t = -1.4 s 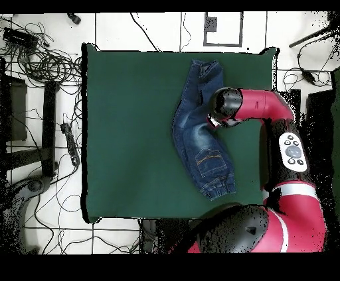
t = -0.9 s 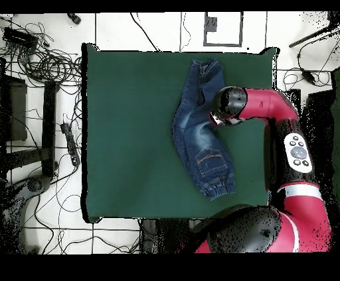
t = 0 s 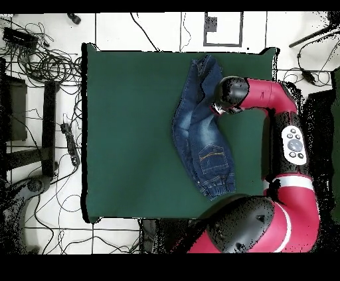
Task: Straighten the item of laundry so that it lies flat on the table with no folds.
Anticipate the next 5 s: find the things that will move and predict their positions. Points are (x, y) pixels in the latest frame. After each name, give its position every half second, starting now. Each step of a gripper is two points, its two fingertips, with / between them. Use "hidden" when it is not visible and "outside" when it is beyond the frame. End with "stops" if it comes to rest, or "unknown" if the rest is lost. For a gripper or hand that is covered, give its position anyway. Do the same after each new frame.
gripper: (223, 106)/(223, 106) (223, 105)/(223, 105) (222, 106)/(225, 102) (221, 107)/(228, 99) (221, 107)/(228, 99) (220, 110)/(227, 102) (218, 111)/(224, 102) (217, 120)/(224, 111) (220, 138)/(227, 130) (218, 143)/(227, 136) (217, 137)/(227, 133)

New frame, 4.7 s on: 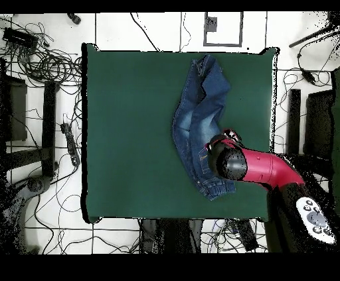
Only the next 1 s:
gripper: (217, 139)/(226, 133) (216, 139)/(226, 136) (207, 149)/(217, 146)

